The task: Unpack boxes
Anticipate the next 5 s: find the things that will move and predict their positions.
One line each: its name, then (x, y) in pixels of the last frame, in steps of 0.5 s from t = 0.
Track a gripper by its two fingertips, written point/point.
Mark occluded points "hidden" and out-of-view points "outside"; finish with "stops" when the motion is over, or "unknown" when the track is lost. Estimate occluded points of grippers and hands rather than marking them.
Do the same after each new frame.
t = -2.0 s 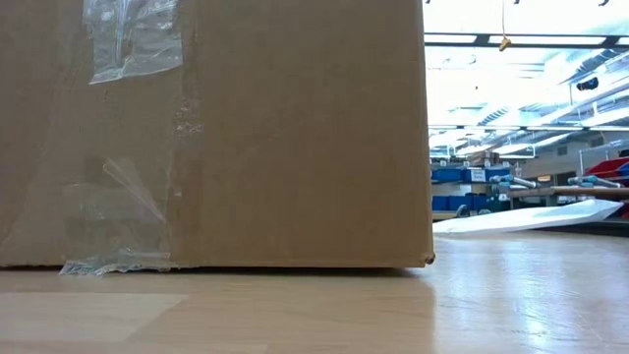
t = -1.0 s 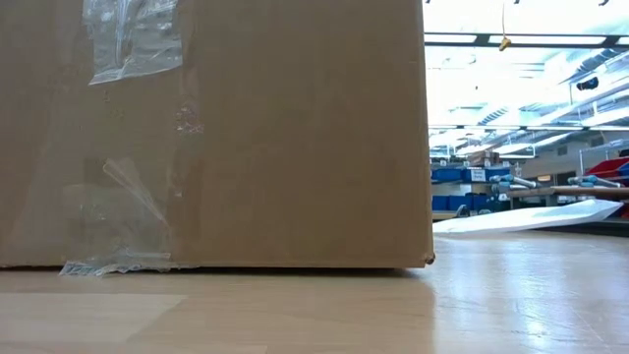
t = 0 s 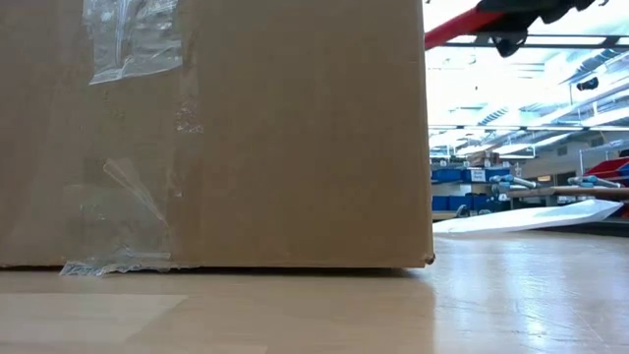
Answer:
taped cardboard box: (201, 126) (200, 125) (198, 124) (186, 125) (173, 128) (185, 129) (200, 130) (207, 132) stops
right gripper: (398, 53)/(405, 56) (387, 62)/(394, 65) (377, 70)/(383, 73) (371, 76)/(377, 79) (373, 76)/(379, 79) (380, 76)/(385, 79) (385, 57)/(391, 60) (378, 15)/(384, 19) outside outside outside

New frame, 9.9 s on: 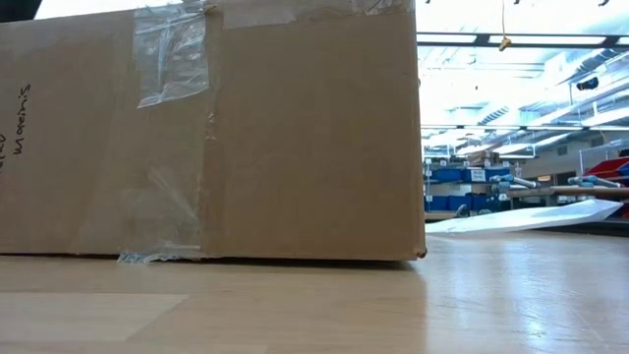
taped cardboard box: (207, 132) (207, 132) (219, 133) (236, 134) (396, 136) (397, 136) (394, 136) (390, 135) (386, 134) (379, 134) (367, 134)
left gripper: outside outside outside outside (286, 69)/(306, 59) (289, 94)/(309, 85) (286, 118)/(305, 109) (280, 120)/(299, 110) (274, 122)/(293, 112) (266, 122)/(286, 112) (256, 120)/(275, 111)
right gripper: outside outside outside outside outside outside (311, 55)/(319, 58) (319, 63)/(327, 65) (327, 70)/(335, 72) (339, 72)/(347, 75) (355, 69)/(363, 72)

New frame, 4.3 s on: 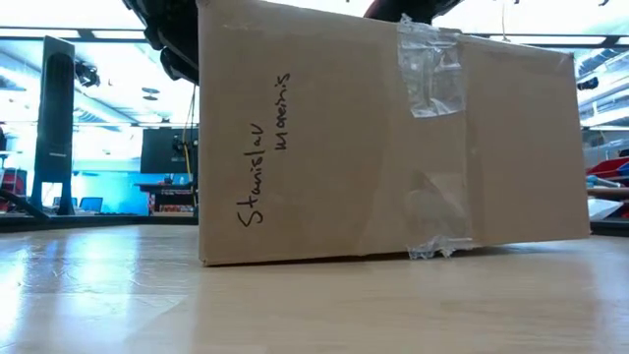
taped cardboard box: (383, 134) (371, 134) (359, 134) (349, 135) (343, 137) (337, 138) (335, 139) (340, 138) (345, 139) (352, 137) (376, 130)
left gripper: (270, 123)/(290, 113) (260, 121)/(279, 111) (249, 119)/(269, 110) (240, 115)/(260, 106) (239, 102)/(258, 92) (237, 89)/(256, 79) (238, 95)/(258, 85) (244, 111)/(264, 101) (247, 113)/(267, 104) (245, 109)/(264, 99) (221, 84)/(241, 74)
right gripper: (332, 74)/(340, 77) (349, 71)/(357, 74) (365, 67)/(373, 70) (372, 63)/(380, 66) (338, 51)/(346, 55) (305, 40)/(312, 44) (251, 46)/(258, 50) (204, 57)/(212, 61) (207, 58)/(215, 62) (214, 61)/(222, 65) outside

